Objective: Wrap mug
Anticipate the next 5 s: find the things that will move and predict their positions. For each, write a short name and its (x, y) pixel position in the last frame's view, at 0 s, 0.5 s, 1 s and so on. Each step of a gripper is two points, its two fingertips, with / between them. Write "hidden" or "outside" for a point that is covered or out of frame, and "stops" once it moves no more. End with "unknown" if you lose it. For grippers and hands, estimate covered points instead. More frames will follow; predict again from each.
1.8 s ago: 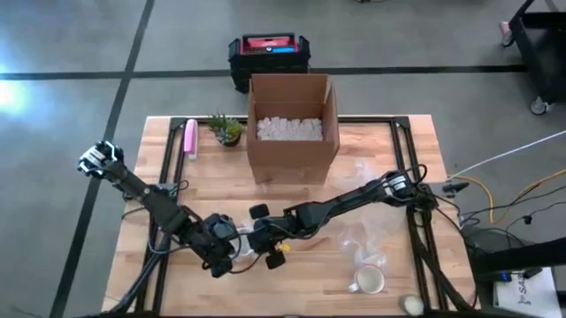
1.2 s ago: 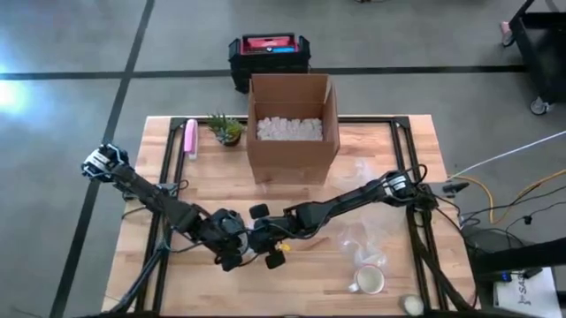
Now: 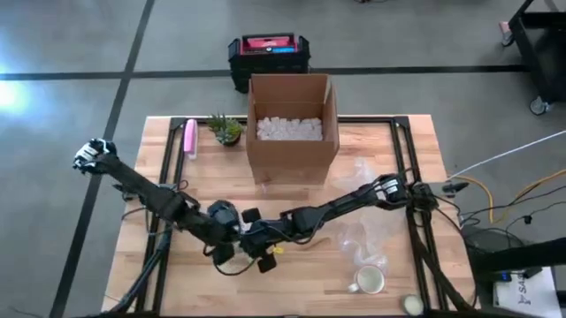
left gripper: (240, 233)/(233, 246) (218, 238)/(213, 253) (226, 241)/(222, 251) (232, 242)/(229, 249) (229, 242)/(227, 249) (227, 241)/(224, 250) (221, 238)/(217, 253) (227, 244)/(224, 254) (228, 247)/(225, 253) (227, 248)/(224, 254) (216, 248)/(212, 259)

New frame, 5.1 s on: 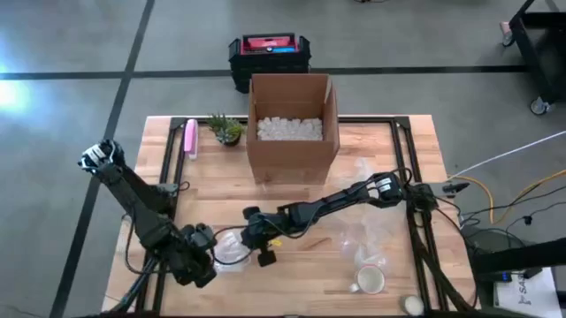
white mug: (233, 248) (234, 249) (238, 253) (241, 257) (244, 263) (247, 263) (247, 264) (246, 264) (246, 264) (249, 258) (248, 255)
clear bubble wrap sheet: (232, 250) (233, 252) (236, 257) (240, 263) (243, 268) (246, 269) (244, 269) (242, 269) (244, 269) (248, 264) (247, 260)
left gripper: (213, 247)/(210, 261) (217, 246)/(212, 260) (226, 245)/(221, 256) (232, 245)/(228, 254) (232, 249)/(227, 258) (233, 261)/(232, 272) (229, 279)/(245, 285) (226, 282)/(246, 284) (228, 278)/(245, 281) (233, 270)/(245, 273) (235, 262)/(244, 266)
right gripper: (243, 239)/(245, 246) (243, 240)/(245, 246) (243, 240)/(245, 248) (245, 244)/(248, 254) (256, 258)/(260, 270) (263, 254)/(265, 267) (263, 253)/(266, 265) (267, 254)/(269, 264) (273, 257)/(275, 267) stops

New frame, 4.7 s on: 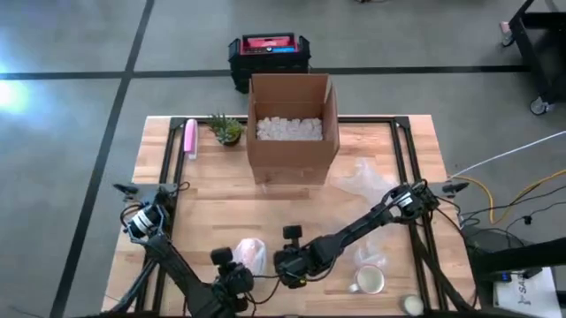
white mug: (250, 254) (247, 255) (250, 247) (253, 238) (251, 237) (249, 238) (253, 237) (272, 230) (275, 230) (273, 231) (268, 231)
clear bubble wrap sheet: (249, 260) (246, 261) (249, 250) (253, 240) (251, 241) (251, 240) (255, 241) (272, 236) (274, 236) (271, 237) (267, 237)
left gripper: (235, 266)/(245, 269) (235, 259)/(244, 263) (240, 244)/(245, 249) (246, 230)/(248, 236) (247, 225)/(248, 232) (246, 224)/(244, 235) (249, 223)/(246, 238) (251, 220)/(249, 238) (260, 226)/(258, 233) (259, 228)/(257, 232) (256, 224)/(253, 227)
right gripper: (274, 257)/(276, 267) (279, 256)/(280, 265) (283, 254)/(285, 264) (281, 256)/(283, 265) (268, 264)/(270, 269) (259, 253)/(263, 257) (266, 242)/(268, 246) (288, 241)/(290, 245) (293, 239)/(295, 243) (293, 242)/(294, 246) (287, 245)/(289, 250)

